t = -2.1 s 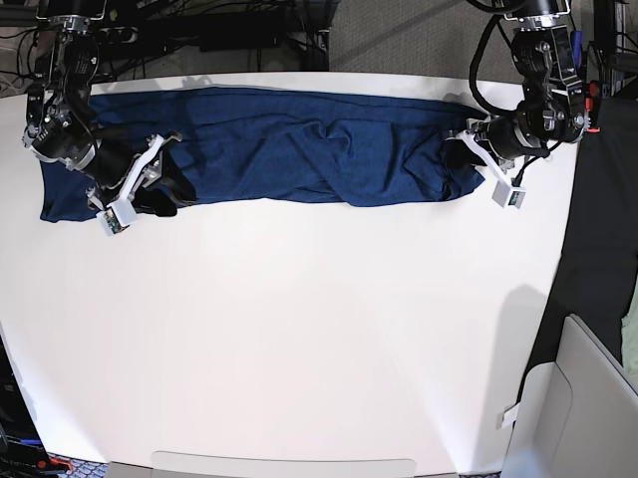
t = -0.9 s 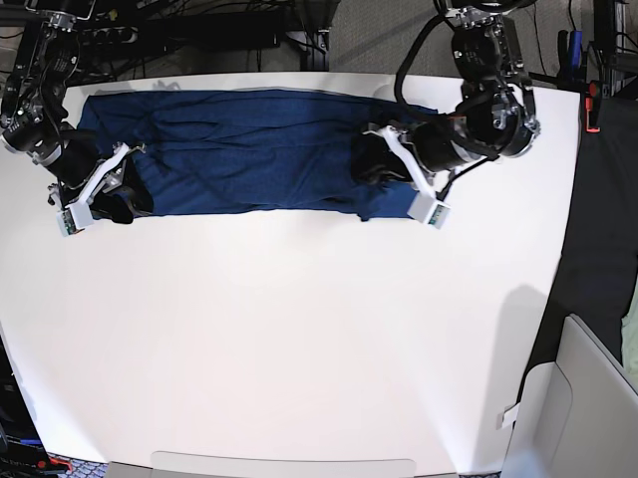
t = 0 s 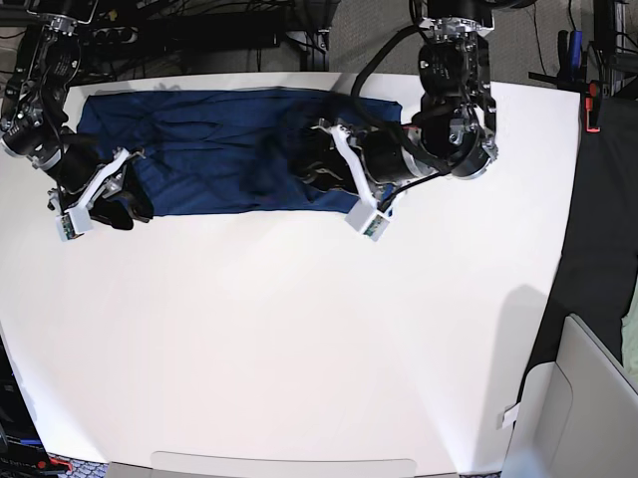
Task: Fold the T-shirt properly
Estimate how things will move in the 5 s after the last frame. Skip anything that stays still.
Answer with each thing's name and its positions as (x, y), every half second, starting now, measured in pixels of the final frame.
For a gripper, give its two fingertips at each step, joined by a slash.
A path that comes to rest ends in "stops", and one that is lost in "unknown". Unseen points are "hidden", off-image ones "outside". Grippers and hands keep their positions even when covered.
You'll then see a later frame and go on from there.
dark blue T-shirt: (240, 153) (240, 153) (240, 153) (240, 153) (240, 153) (243, 153) (264, 158) (295, 162) (323, 162) (330, 161) (338, 161)
robot's left gripper: (308, 178)/(294, 168) (410, 183)/(394, 177) (396, 170)/(381, 164) (396, 164)/(381, 157) (396, 164)/(381, 157) (392, 164)/(377, 158) (393, 165)/(378, 158) (392, 152)/(377, 147) (402, 150)/(388, 146) (401, 155)/(387, 151) (401, 148)/(387, 144)
robot's right gripper: (153, 207)/(136, 216) (107, 170)/(90, 177) (64, 159)/(45, 163) (94, 149)/(56, 154) (127, 161)/(93, 161) (146, 158)/(112, 161) (143, 168)/(140, 169) (239, 196)/(237, 197) (347, 208)/(345, 210) (390, 182)/(388, 184) (406, 182)/(402, 186)

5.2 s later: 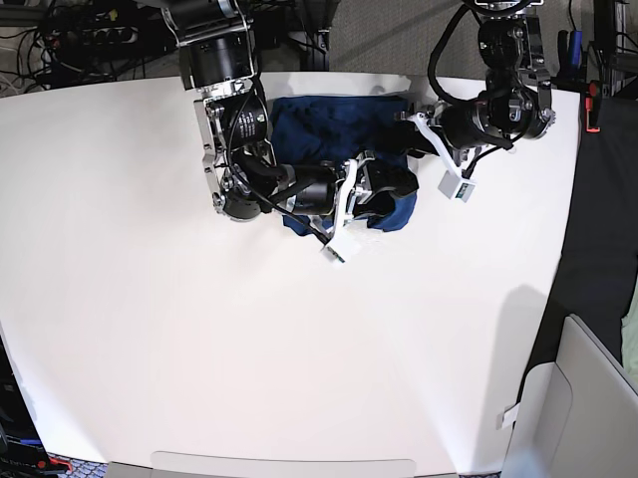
robot's left gripper: (402, 148)/(388, 144) (402, 148)/(388, 144) (401, 149)/(387, 145) (401, 149)/(387, 145) (402, 149)/(388, 145) (402, 145)/(388, 141) (400, 144)/(385, 140) (400, 144)/(386, 140) (400, 144)/(385, 140) (405, 145)/(390, 142) (424, 147)/(410, 144)
robot's right gripper: (412, 178)/(396, 194) (310, 200)/(290, 222) (282, 159)/(261, 183) (296, 154)/(283, 168) (340, 159)/(336, 164) (306, 162)/(286, 187) (267, 173)/(245, 192) (300, 158)/(279, 177) (315, 166)/(311, 170) (375, 148)/(372, 154) (421, 117)/(421, 123)

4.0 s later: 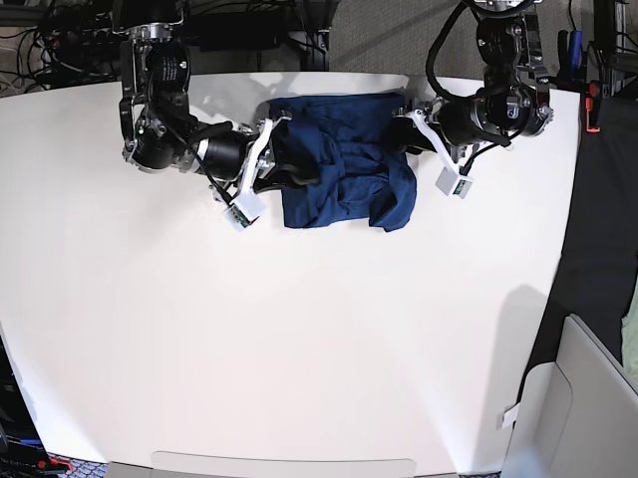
dark blue T-shirt: (344, 159) (345, 159) (347, 159) (348, 158) (349, 158) (355, 156) (365, 151) (372, 151) (359, 164) (344, 174) (343, 174)
robot's left gripper: (400, 144)/(385, 140) (405, 145)/(390, 142) (424, 147)/(410, 144) (446, 162)/(431, 160) (398, 150)/(378, 142) (380, 146)/(379, 145) (425, 111)/(424, 111) (445, 101)/(443, 101) (406, 170)/(398, 167) (441, 195)/(432, 193) (469, 173)/(460, 172)
robot's right gripper: (315, 166)/(311, 170) (375, 148)/(372, 154) (421, 117)/(421, 123) (380, 216)/(373, 231) (281, 230)/(270, 242) (280, 230)/(270, 242) (285, 228)/(274, 238) (346, 223)/(336, 235) (366, 229)/(356, 243) (344, 212)/(336, 227) (414, 160)/(409, 176)

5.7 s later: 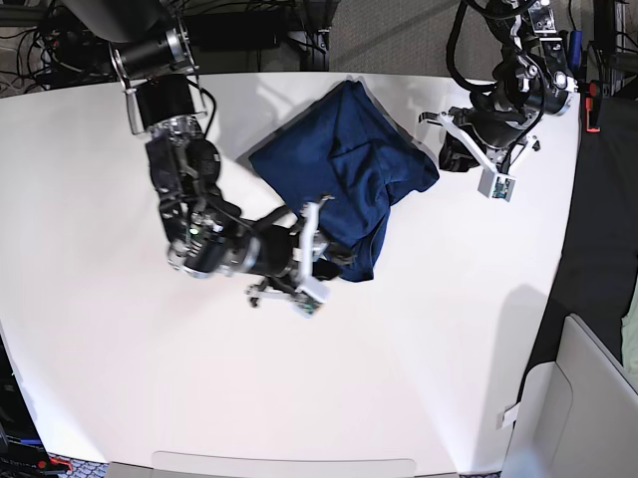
dark blue T-shirt: (345, 174) (342, 174) (336, 174) (335, 174) (335, 174) (337, 175) (343, 174) (347, 172) (333, 188) (292, 226) (281, 233)
robot's left gripper: (448, 165)/(439, 163) (392, 175)/(380, 170) (374, 171)/(357, 164) (370, 177)/(355, 171) (358, 169)/(356, 169) (395, 183)/(393, 182) (420, 172)/(419, 171) (468, 171)/(450, 165) (397, 131)/(384, 124) (334, 187)/(323, 179) (378, 199)/(367, 190)
robot's right gripper: (344, 248)/(335, 262) (303, 256)/(292, 268) (301, 252)/(290, 263) (301, 252)/(290, 263) (299, 258)/(288, 269) (299, 258)/(288, 269) (299, 257)/(288, 268) (289, 247)/(278, 258) (284, 232)/(273, 243) (237, 233)/(224, 243) (226, 241)/(213, 250)

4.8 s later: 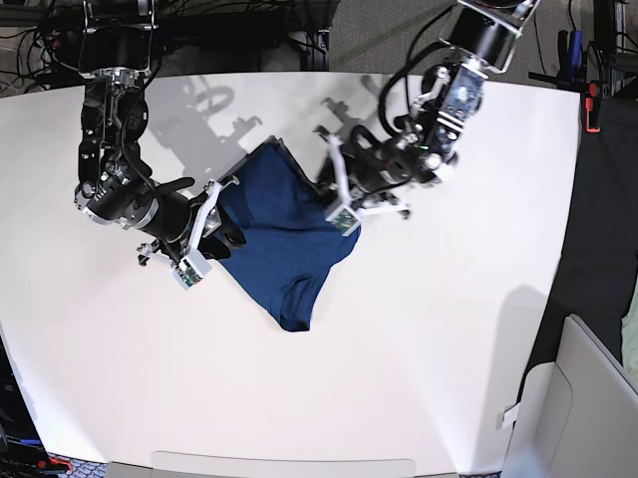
dark blue T-shirt: (281, 233) (280, 233) (221, 236) (211, 231) (208, 231) (174, 223) (161, 220) (161, 220) (162, 224) (168, 254) (174, 283)
robot's left gripper: (334, 195)/(323, 185) (366, 221)/(355, 214) (284, 242)/(274, 232) (398, 250)/(386, 244) (451, 213)/(438, 209) (457, 188)/(444, 184) stops
robot's right gripper: (241, 233)/(229, 243) (220, 242)/(207, 251) (206, 227)/(193, 236) (270, 241)/(259, 252) (285, 249)/(274, 257) (232, 263)/(221, 271) (212, 290)/(200, 297) (185, 206)/(171, 217) (151, 164)/(137, 172) (167, 214)/(155, 217) (167, 239)/(155, 242)

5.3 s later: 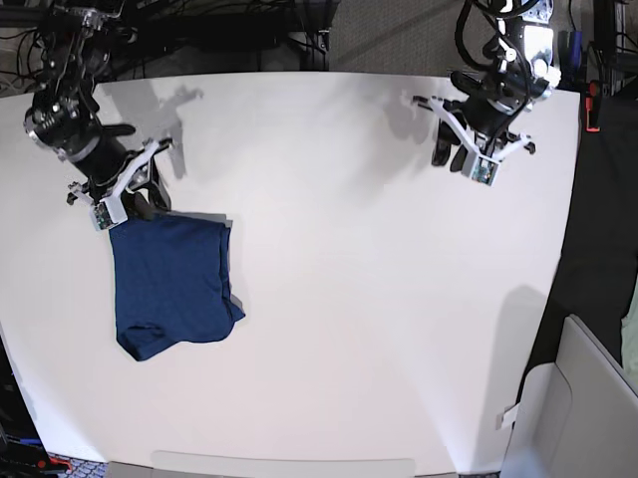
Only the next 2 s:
robot's left gripper: (450, 167)/(436, 162) (454, 79)/(441, 74) outside outside outside
robot's right gripper: (168, 199)/(154, 206) (157, 85)/(147, 91) outside outside (228, 2)/(221, 4)

